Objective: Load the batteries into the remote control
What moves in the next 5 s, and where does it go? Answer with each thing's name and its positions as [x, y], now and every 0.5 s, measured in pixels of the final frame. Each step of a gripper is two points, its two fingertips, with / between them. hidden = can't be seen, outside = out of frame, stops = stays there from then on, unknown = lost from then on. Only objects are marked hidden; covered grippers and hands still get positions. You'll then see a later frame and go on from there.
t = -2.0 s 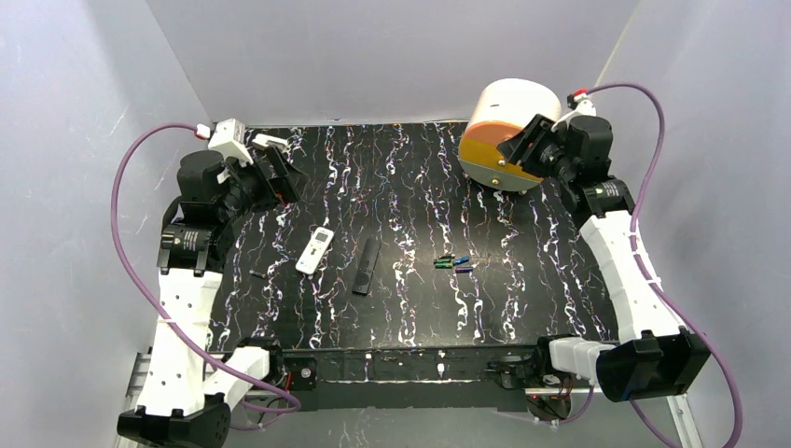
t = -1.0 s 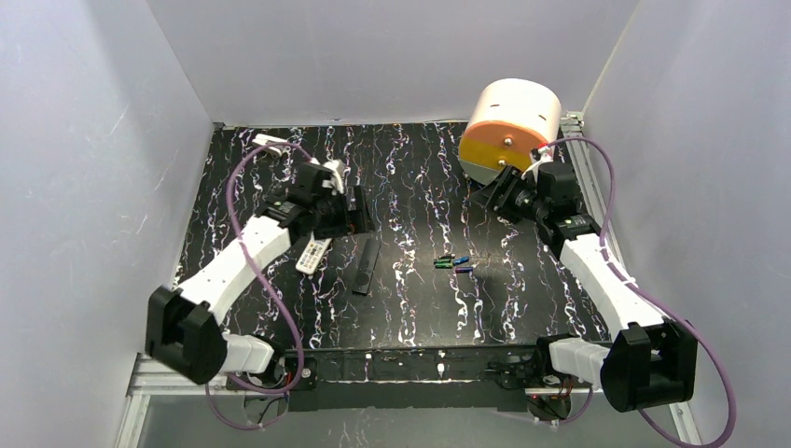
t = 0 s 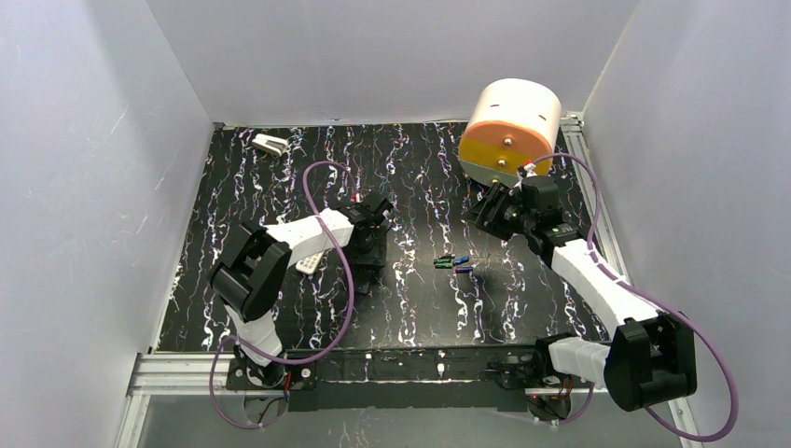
black remote control: [366, 266] [368, 264] [384, 211] [399, 189] [396, 192] [390, 193] [386, 193] [386, 194] [386, 204] [384, 224] [379, 244]
black battery cover: [361, 286] [363, 283] [382, 230] hidden hidden hidden hidden hidden [382, 229] [376, 247] [367, 266]
robot's left gripper: [361, 268]/[378, 267] [367, 263]/[378, 263] [386, 211]/[393, 207] [402, 192]/[405, 187] [400, 191]/[405, 180] [386, 183]/[397, 176] [390, 195]/[398, 193] [390, 203]/[395, 202] [392, 209]/[393, 209] [390, 231]/[391, 232] [384, 252]/[384, 253]
robot's right gripper: [462, 215]/[477, 224] [441, 224]/[458, 234] [397, 234]/[408, 238] [387, 209]/[392, 217] [386, 210]/[388, 213] [389, 218]/[399, 213] [375, 214]/[383, 216] [372, 218]/[380, 221] [389, 214]/[407, 214] [389, 207]/[408, 199] [385, 237]/[387, 228]

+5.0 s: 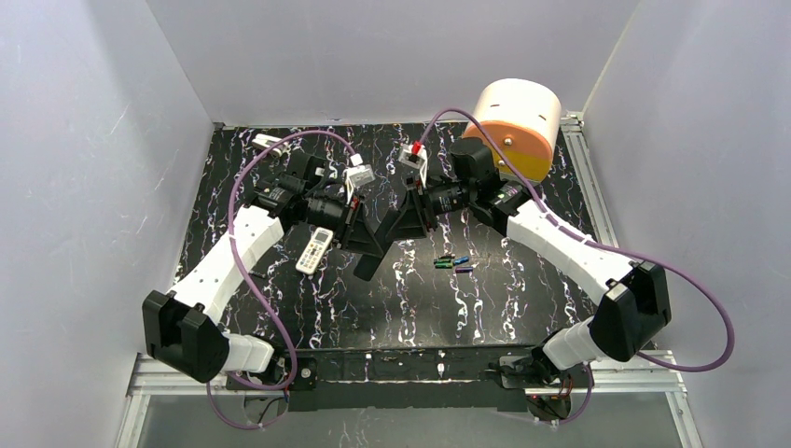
black remote control: [378, 245] [375, 246] [374, 236] [380, 183] [392, 136] [384, 142] [376, 143] [370, 145] [375, 162] [374, 164] [366, 157]
black battery cover: [366, 267] [362, 268] [358, 269] hidden hidden [409, 151] [404, 150] [397, 154] [399, 176] [397, 181] [390, 173]
robot's left gripper: [383, 253]/[384, 253] [380, 255]/[380, 256] [378, 246]/[380, 260] [360, 184]/[380, 196] [368, 152]/[381, 151] [369, 138]/[377, 134] [375, 140]/[375, 139] [364, 135]/[364, 134] [373, 154]/[373, 153] [374, 155]/[375, 154] [360, 144]/[361, 143]
robot's right gripper: [386, 237]/[386, 231] [383, 237]/[381, 227] [377, 225]/[377, 223] [404, 163]/[404, 161] [414, 129]/[413, 130] [400, 142]/[399, 144] [406, 151]/[404, 156] [420, 159]/[421, 174] [409, 170]/[415, 182] [397, 173]/[399, 179] [400, 182]/[398, 185]

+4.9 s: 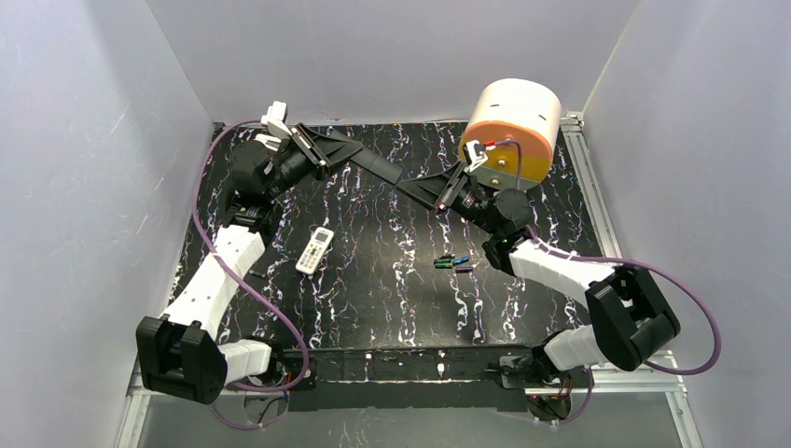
black remote control: [366, 157] [365, 156] [366, 157] [368, 167] [363, 169] [354, 163] [352, 169] [353, 180] [350, 184] [342, 193] [337, 210]
black battery cover: [391, 173] [389, 173] [391, 174] [392, 184] [388, 184] [380, 178] [377, 183] [375, 193] [372, 198] [376, 205] [391, 229]
robot's left gripper: [361, 146]/[361, 145] [362, 145]/[362, 143] [361, 144]/[361, 143] [362, 154]/[362, 152] [362, 160]/[362, 159] [341, 148]/[341, 146] [346, 157]/[346, 156] [349, 173]/[350, 172] [349, 175]/[350, 174] [347, 183]/[348, 182] [328, 200]/[329, 199]
robot's right gripper: [400, 182]/[399, 185] [394, 162]/[388, 166] [378, 164]/[376, 166] [381, 174]/[380, 176] [385, 183]/[384, 184] [384, 171]/[385, 183] [384, 174]/[387, 188] [384, 189]/[390, 200] [383, 195]/[384, 197] [386, 197]/[387, 199] [407, 231]/[409, 232]

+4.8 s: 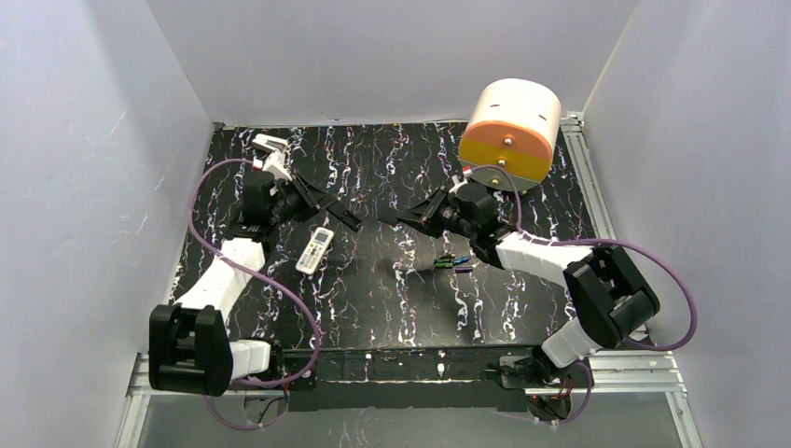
black remote control: [335, 208] [340, 214] [353, 224] [364, 233] [365, 237] [366, 239] [365, 232] [364, 223] [360, 219] [355, 224] [355, 227]
black battery cover: [388, 217] [398, 255] [399, 257] [399, 259] hidden hidden [399, 259] stops
robot's left gripper: [333, 198]/[335, 197] [339, 202]/[340, 201] [354, 210]/[355, 210] [368, 221]/[368, 222] [372, 228]/[372, 229] [372, 229]/[372, 230] [372, 226]/[371, 228] [373, 207]/[373, 207] [368, 199]/[369, 200] [360, 207]/[362, 207] [363, 212]/[364, 212]
robot's right gripper: [399, 214]/[401, 216] [405, 249]/[408, 252] [397, 245]/[417, 250] [386, 263]/[390, 247] [375, 266]/[375, 251] [380, 245]/[390, 227] [371, 254]/[372, 252] [366, 239]/[367, 238] [380, 230]/[395, 224] [435, 247]/[453, 244] [461, 253]/[477, 256]

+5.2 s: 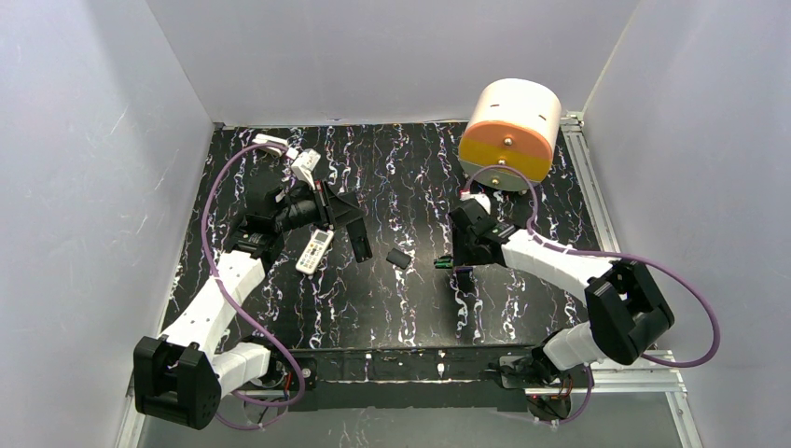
black remote control: [356, 228] [356, 228] [357, 227] [357, 226] [358, 226] [360, 228] [373, 240] [385, 252] [389, 256] stops
purple and blue battery: [463, 270] hidden hidden hidden hidden hidden hidden [415, 276] [412, 278] [407, 280] [405, 281]
robot's left gripper: [363, 212]/[364, 212] [363, 211]/[365, 212] [365, 209]/[366, 209] [365, 209]/[367, 209] [366, 210]/[367, 210] [365, 209]/[366, 209] [385, 231]/[386, 231] [394, 242]/[395, 241] stops
robot's right gripper: [459, 259]/[476, 259] [459, 271]/[474, 260] [461, 274]/[471, 262] [461, 275]/[468, 264] [458, 276]/[463, 269] [457, 276]/[459, 273] [431, 258]/[434, 256] [416, 264]/[419, 263] [409, 277]/[412, 276] [406, 277]/[409, 276] [402, 278]/[405, 277]

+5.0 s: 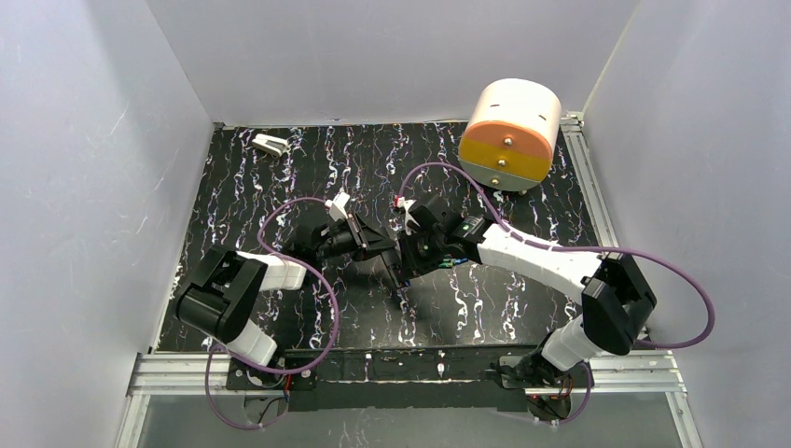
black remote control: [389, 259] [389, 259] [389, 260] [390, 259] [390, 257] [391, 255] [391, 254] [391, 253] [392, 243] [388, 225] [383, 221]
purple and blue battery: [405, 281] [404, 281] [404, 282] [405, 279] [405, 275] [406, 274] [407, 273] [407, 271] [408, 259] [403, 238] [398, 233]
robot's left gripper: [395, 246]/[396, 245] [395, 247]/[395, 246] [395, 246]/[395, 245] [395, 245]/[395, 244] [395, 243]/[396, 242] [396, 242]/[397, 240] [397, 240]/[397, 239] [397, 240]/[398, 239] [399, 230]/[400, 229] [393, 210]/[393, 208] [387, 207]/[387, 205]
robot's right gripper: [401, 278]/[405, 277] [399, 280]/[407, 277] [401, 276]/[405, 275] [399, 273]/[408, 271] [398, 256]/[418, 253] [400, 265]/[415, 262] [400, 267]/[411, 264] [396, 263]/[413, 259] [405, 243]/[428, 243] [431, 218]/[451, 228] [411, 210]/[425, 222]

